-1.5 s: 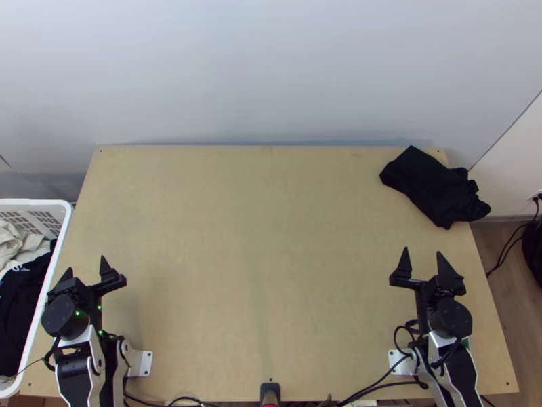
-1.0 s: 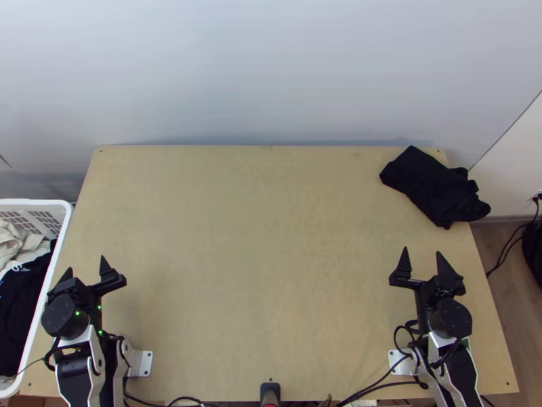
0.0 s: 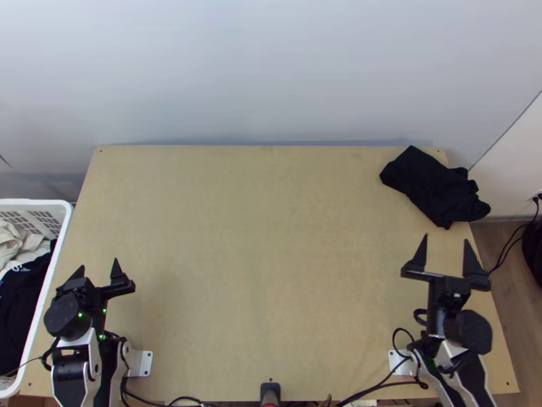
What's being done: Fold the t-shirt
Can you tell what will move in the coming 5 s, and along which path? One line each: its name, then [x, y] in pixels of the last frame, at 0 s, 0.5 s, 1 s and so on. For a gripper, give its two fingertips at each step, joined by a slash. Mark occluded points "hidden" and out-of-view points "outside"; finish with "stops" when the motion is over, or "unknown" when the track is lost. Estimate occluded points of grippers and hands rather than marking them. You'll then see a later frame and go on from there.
white t-shirt: [10, 243] [10, 243] [10, 243] [10, 243] [10, 243] [10, 243] [10, 243] [7, 241] [58, 238] [121, 236] [185, 234]
crumpled cream garment: [23, 253] [23, 253] [23, 253] [23, 253] [23, 253] [23, 253] [23, 253] [22, 251] [25, 256] [29, 264] [33, 271]
robot's left gripper: [85, 266]/[119, 259] [46, 245]/[80, 230] outside outside outside outside outside outside outside [147, 117]/[147, 117] [292, 186]/[292, 186]
robot's right gripper: [424, 232]/[467, 239] [428, 202]/[473, 209] [428, 194]/[471, 203] [425, 194]/[468, 205] [423, 199]/[465, 209] [421, 206]/[463, 214] [420, 203]/[462, 212] [428, 189]/[473, 198] [436, 184]/[481, 194] [445, 185]/[491, 197] [455, 187]/[500, 201]

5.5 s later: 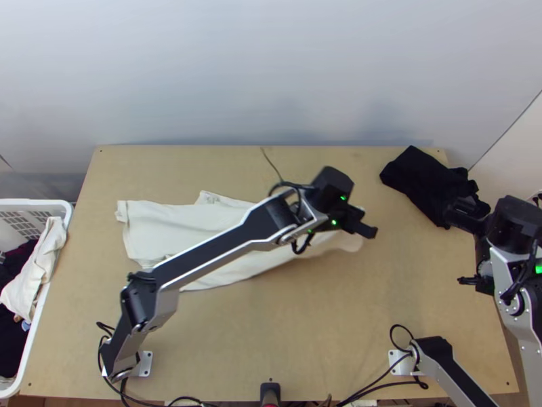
white t-shirt: [225, 237] [230, 242] [230, 242] [230, 242] [230, 242] [230, 242] [230, 241] [229, 241] [229, 239] [229, 236] [232, 228]
robot's left gripper: [364, 211]/[366, 211] [312, 200]/[335, 211] [240, 214]/[268, 226] [171, 262]/[198, 271] [154, 271]/[177, 275] [155, 267]/[167, 269] [162, 272]/[164, 272] [154, 262]/[154, 262] [139, 256]/[139, 256] [136, 254]/[136, 254] [126, 237]/[126, 237]
robot's right gripper: [467, 195]/[512, 213] [455, 208]/[496, 225] [428, 215]/[467, 229] [409, 224]/[447, 233] [406, 225]/[444, 233] [404, 225]/[442, 233] [400, 224]/[438, 231] [375, 243]/[410, 244] [337, 255]/[367, 255] [324, 262]/[345, 261] [341, 240]/[342, 240]

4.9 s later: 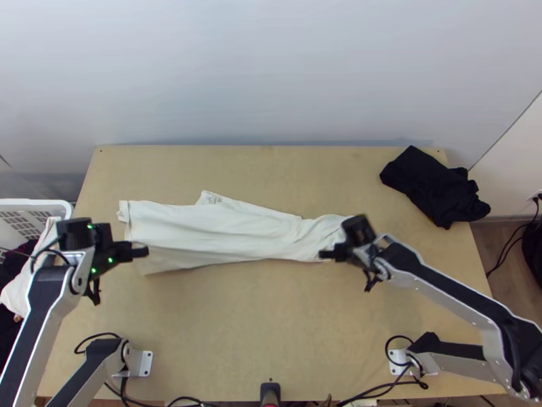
white t-shirt: [230, 233] [239, 207] [238, 182] [237, 184] [247, 224] [255, 249] [255, 241] [253, 225] stops
robot's left gripper: [131, 245]/[131, 245] [96, 191]/[96, 191] [45, 133]/[45, 133] outside outside [88, 170]/[88, 170] [132, 169]/[132, 169] [141, 157]/[141, 157] [147, 155]/[153, 153] [137, 162]/[160, 154] [142, 218]/[167, 215]
robot's right gripper: [336, 249]/[336, 249] [370, 189]/[371, 189] [420, 139]/[421, 139] [493, 107]/[495, 107] outside [429, 167]/[429, 167] [375, 161]/[376, 161] [359, 147]/[360, 147] [347, 148]/[354, 150] [338, 147]/[364, 154] [355, 164]/[386, 171]

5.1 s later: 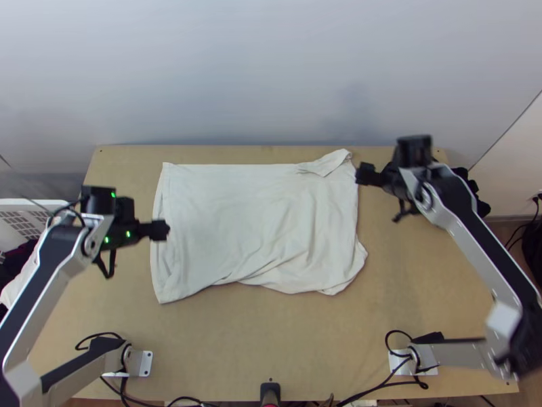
robot's left gripper: [144, 229]/[170, 227] [156, 264]/[181, 266] [165, 278]/[185, 280] [172, 279]/[179, 280] [165, 281]/[170, 281] [168, 283]/[169, 283] [153, 258]/[153, 258] [150, 254]/[157, 253] [163, 279]/[176, 280] [165, 284]/[179, 286] [173, 280]/[173, 280]
robot's right gripper: [359, 170]/[391, 177] [374, 213]/[408, 219] [377, 228]/[411, 234] [376, 231]/[410, 237] [375, 233]/[409, 238] [375, 233]/[409, 238] [372, 236]/[405, 239] stops

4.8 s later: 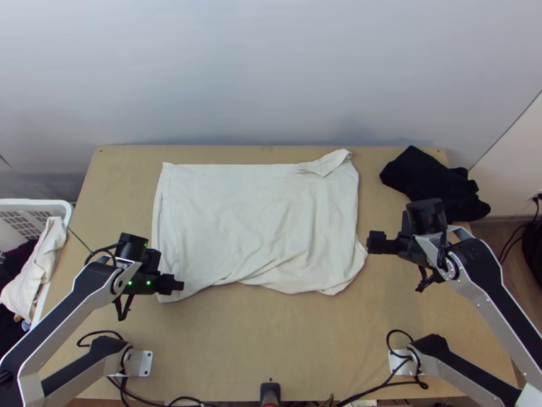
white t-shirt: [254, 224] [259, 220] [263, 217] [263, 217] [263, 217] [263, 217] [263, 217] [263, 216] [263, 215] [261, 208] [259, 222]
robot's left gripper: [170, 284]/[177, 285] [163, 251]/[163, 251] [151, 208]/[158, 205] [136, 227]/[160, 221] [139, 226]/[163, 222] [148, 224]/[164, 221] [153, 214]/[153, 214] [147, 201]/[147, 201] [145, 201]/[145, 201] [135, 203]/[135, 203] [128, 234]/[128, 234]
robot's right gripper: [369, 238]/[402, 240] [368, 238]/[402, 240] [365, 236]/[398, 238] [363, 236]/[397, 238] [361, 235]/[394, 236] [362, 234]/[395, 235] [336, 272]/[367, 264] [312, 295]/[339, 284] [308, 287]/[320, 283] [328, 251]/[328, 251] [348, 256]/[348, 256]

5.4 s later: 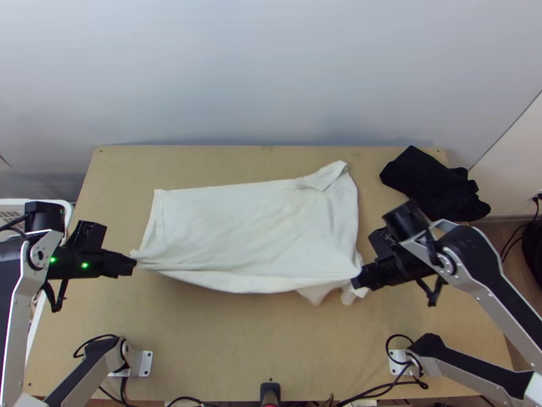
white t-shirt: [258, 237] [261, 253] stops
robot's left gripper: [135, 263]/[135, 263] [150, 295]/[150, 295] [144, 273]/[148, 274] [136, 251]/[160, 249] [141, 226]/[165, 219] [153, 223]/[175, 216] [158, 223]/[172, 218] [165, 220]/[165, 220] [163, 213]/[163, 213] [164, 211]/[164, 211] [162, 205]/[162, 205]
robot's right gripper: [355, 281]/[356, 281] [358, 311]/[359, 310] [350, 296]/[375, 287] [351, 263]/[380, 260] [340, 222]/[369, 225] [338, 215]/[366, 219] [338, 214]/[366, 220] [330, 205]/[356, 211] [321, 185]/[346, 191] [324, 178]/[341, 182] [332, 165]/[332, 165]

